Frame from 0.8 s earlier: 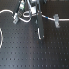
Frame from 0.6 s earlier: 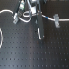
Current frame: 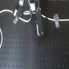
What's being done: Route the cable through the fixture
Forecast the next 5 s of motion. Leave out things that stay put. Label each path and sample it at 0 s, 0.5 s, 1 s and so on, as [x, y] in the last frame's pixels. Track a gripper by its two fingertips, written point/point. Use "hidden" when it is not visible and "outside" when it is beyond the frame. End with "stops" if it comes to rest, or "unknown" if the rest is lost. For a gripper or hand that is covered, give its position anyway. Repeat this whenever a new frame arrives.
white cable with colored bands: [31, 17] [32, 17] [33, 17] [33, 17] [33, 17] [33, 17] [33, 17] stops
robot gripper: [31, 15]/[31, 14] [33, 13]/[34, 12] [35, 11]/[35, 10] [34, 10]/[35, 9] [33, 9]/[34, 8] [32, 8]/[33, 7] [32, 7]/[33, 7] [33, 8]/[35, 7] [34, 7]/[35, 7] [33, 6]/[35, 6] [34, 6]/[35, 6]

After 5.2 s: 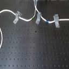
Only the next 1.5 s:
robot gripper: [34, 6]/[36, 6] [34, 8]/[36, 8] [34, 10]/[36, 10] [34, 12]/[36, 12]

